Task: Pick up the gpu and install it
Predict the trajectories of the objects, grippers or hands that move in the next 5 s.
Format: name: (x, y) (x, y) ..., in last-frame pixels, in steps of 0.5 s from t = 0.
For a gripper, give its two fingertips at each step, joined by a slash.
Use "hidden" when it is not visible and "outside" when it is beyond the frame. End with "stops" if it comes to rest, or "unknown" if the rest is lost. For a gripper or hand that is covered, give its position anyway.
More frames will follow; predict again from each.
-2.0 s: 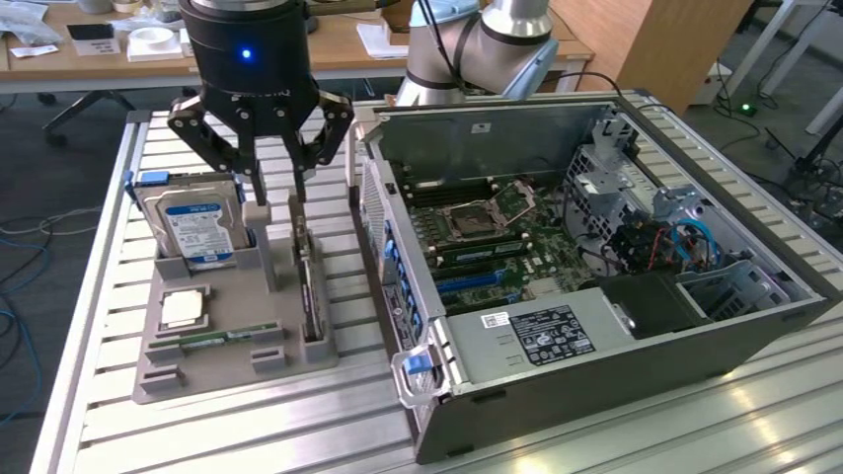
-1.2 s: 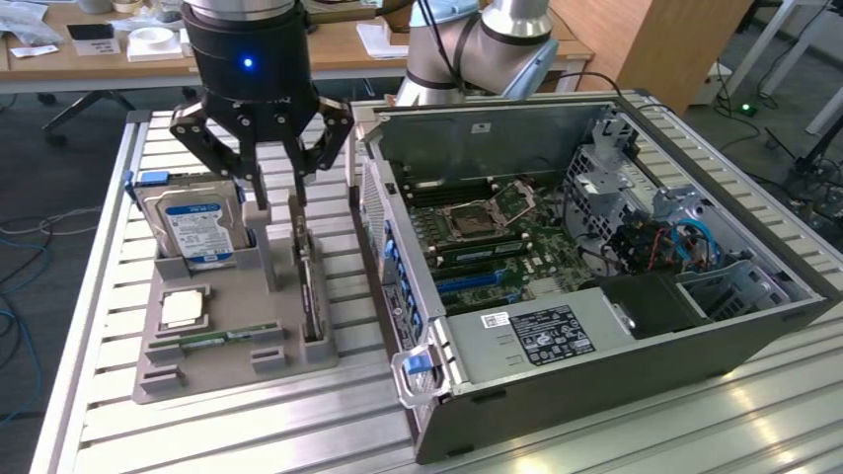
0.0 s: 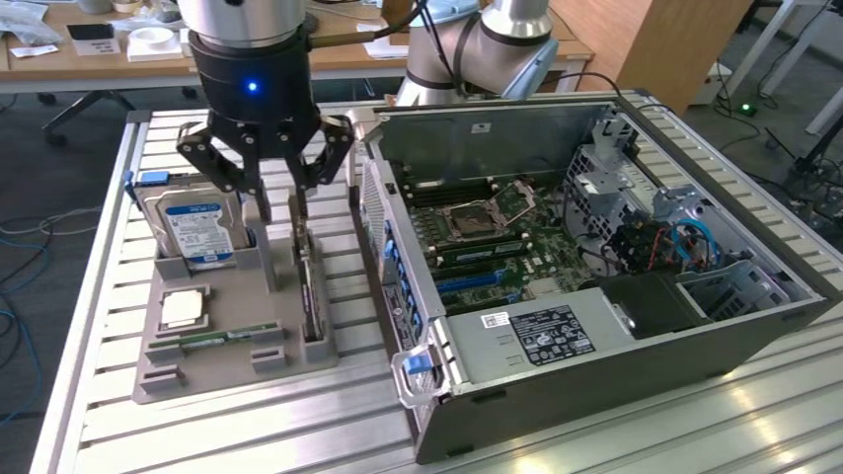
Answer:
gripper: (301, 214)/(267, 217) (302, 219)/(268, 222) (302, 222)/(269, 225) (303, 223)/(269, 226) (303, 225)/(269, 228) (303, 228)/(270, 231) (303, 230)/(270, 233) stops

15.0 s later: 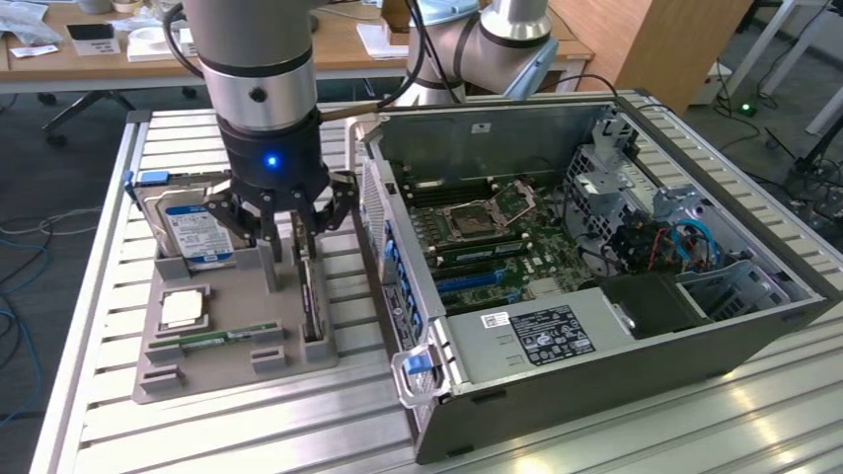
gripper: (311, 254)/(280, 257) (311, 255)/(280, 258) (311, 258)/(280, 261) (311, 261)/(281, 264) (313, 262)/(283, 265) (316, 263)/(286, 266) (318, 264)/(288, 267) (319, 268)/(289, 271) stops

